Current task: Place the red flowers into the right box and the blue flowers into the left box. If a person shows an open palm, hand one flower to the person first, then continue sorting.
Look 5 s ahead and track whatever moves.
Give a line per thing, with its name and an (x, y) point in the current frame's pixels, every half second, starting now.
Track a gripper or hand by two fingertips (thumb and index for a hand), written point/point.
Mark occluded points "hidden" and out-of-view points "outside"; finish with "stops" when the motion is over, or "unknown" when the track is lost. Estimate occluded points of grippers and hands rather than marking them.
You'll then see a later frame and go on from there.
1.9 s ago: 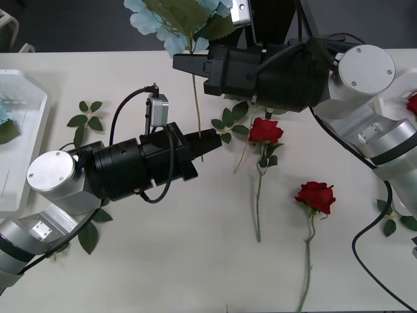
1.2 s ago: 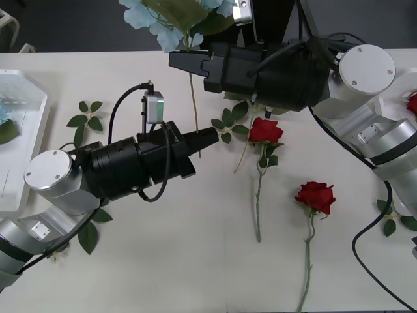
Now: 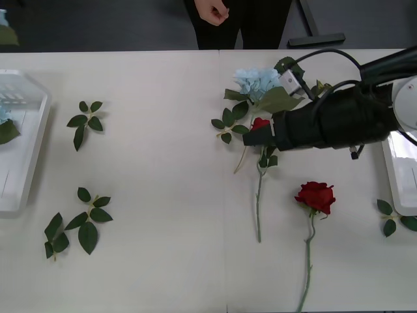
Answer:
blue hydrangea flower: (5, 29) hidden hidden (2, 163) stops
large red rose: (312, 231) (312, 231) (312, 231) (312, 231) (312, 231) (312, 231) (312, 231) (312, 231) (307, 204) (293, 136) (280, 68)
human hand: (227, 16)/(218, 25) (165, 59)/(190, 87) (160, 67)/(193, 102) (162, 68)/(195, 101) (161, 68)/(195, 101) (159, 69)/(193, 101) (158, 70)/(191, 102) (160, 73)/(190, 101) (175, 75)/(196, 96) (200, 72)/(208, 89) (225, 69)/(219, 82)
robot's right gripper: (246, 141)/(270, 141) (285, 190)/(320, 193) (315, 205)/(356, 211) (298, 220)/(337, 233) (292, 217)/(329, 228) (292, 215)/(328, 223) (289, 218)/(324, 225) (291, 220)/(324, 226) (305, 224)/(311, 225) (306, 220)/(306, 220) (295, 83)/(295, 83)

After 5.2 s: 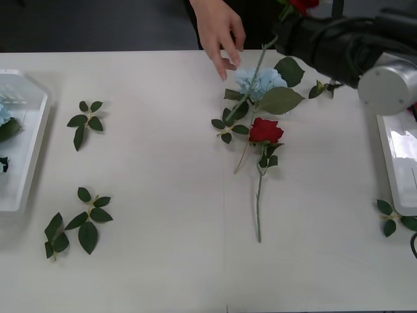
large red rose: (274, 40) (233, 14) (229, 6) (237, 11) (203, 20) hidden hidden hidden hidden hidden hidden
human hand: (235, 68)/(224, 80) (227, 20)/(220, 25) outside (239, 3)/(230, 8) (217, 14)/(207, 20) outside outside outside outside outside outside
robot's left gripper: outside outside outside outside outside outside outside outside (27, 158)/(4, 140) (73, 167)/(54, 141) (95, 197)/(82, 163)
robot's right gripper: (274, 22)/(275, 22) outside outside outside (196, 32)/(223, 36) (236, 134)/(267, 127) (245, 160)/(277, 154) (248, 171)/(279, 166) (246, 170)/(276, 167) (247, 173)/(275, 171) (259, 174)/(260, 174)

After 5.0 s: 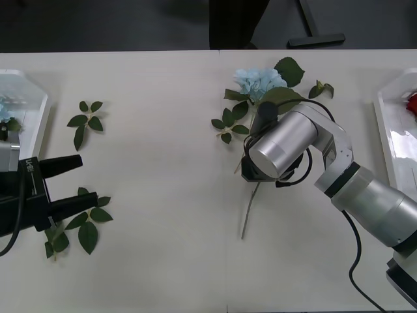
red rose with leaves: (265, 164) (292, 132) hidden hidden hidden hidden hidden hidden hidden hidden hidden
robot's left gripper: (95, 197)/(82, 163) (112, 214)/(101, 180) (113, 214)/(105, 179) (105, 217)/(102, 182) (99, 212)/(97, 179) (98, 210)/(95, 178) stops
robot's right gripper: (259, 174)/(260, 174) (286, 137)/(287, 137) outside outside outside outside (385, 112)/outside (281, 134)/(319, 138) (234, 113)/(267, 126) (236, 108)/(266, 121) (239, 109)/(269, 122)

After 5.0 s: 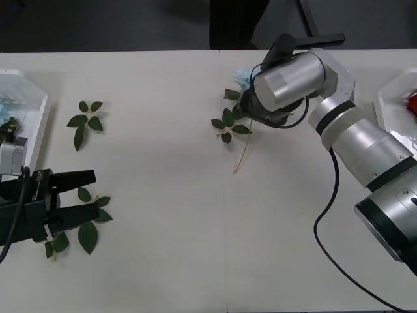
blue hydrangea flower: (259, 106) (261, 106) (264, 107) (251, 93) (214, 57) (190, 41) (182, 47) (175, 51) (171, 54) stops
robot's left gripper: (97, 209)/(94, 178) (97, 209)/(94, 178) (97, 209)/(94, 178) (97, 209)/(94, 178) (97, 208)/(94, 178) (98, 209)/(95, 179) (99, 180)/(96, 149) (145, 169)/(134, 138) (181, 158)/(169, 130) (200, 164)/(189, 140) (195, 151)/(195, 150)
robot's right gripper: (239, 109)/(269, 122) (248, 114)/(271, 122) (260, 120)/(260, 120) (258, 109)/(259, 109) (213, 71)/(213, 71) (192, 54)/(192, 54) (183, 73)/(183, 73) (174, 70)/(174, 70) (171, 79)/(171, 78) stops

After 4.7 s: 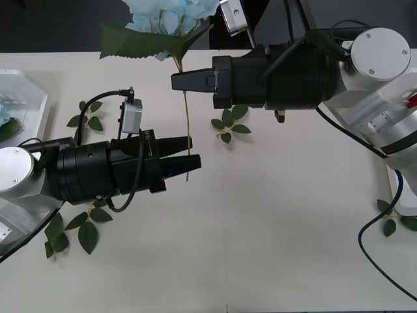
blue hydrangea flower: (171, 55) (171, 55) (171, 55) (169, 53) (156, 43) (89, 22) (95, 20) (111, 15) (120, 13) (128, 11) (170, 9)
human hand: outside outside outside (160, 47)/(176, 73) (146, 56)/(178, 77) (142, 51)/(175, 70) (136, 44)/(162, 70) outside outside outside outside
robot's left gripper: (199, 159)/(192, 144) (195, 151)/(195, 151) (195, 150)/(195, 149) (194, 148)/(194, 148) (186, 135)/(185, 135) (128, 101)/(128, 100) (113, 59)/(113, 59) (123, 18)/(123, 18) outside outside outside
robot's right gripper: (171, 79)/(171, 78) (171, 78)/(171, 78) (166, 74)/(175, 71) stops

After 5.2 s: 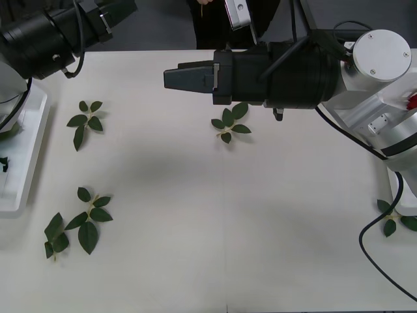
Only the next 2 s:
robot's left gripper: (131, 0)/(116, 2) (107, 72)/(99, 51) (76, 155)/(79, 120) (72, 189)/(77, 153) (74, 193)/(78, 157)
robot's right gripper: (164, 74)/(176, 68) (164, 75)/(176, 68) (208, 92)/(215, 81) (297, 130)/(293, 98) (303, 133)/(296, 99)

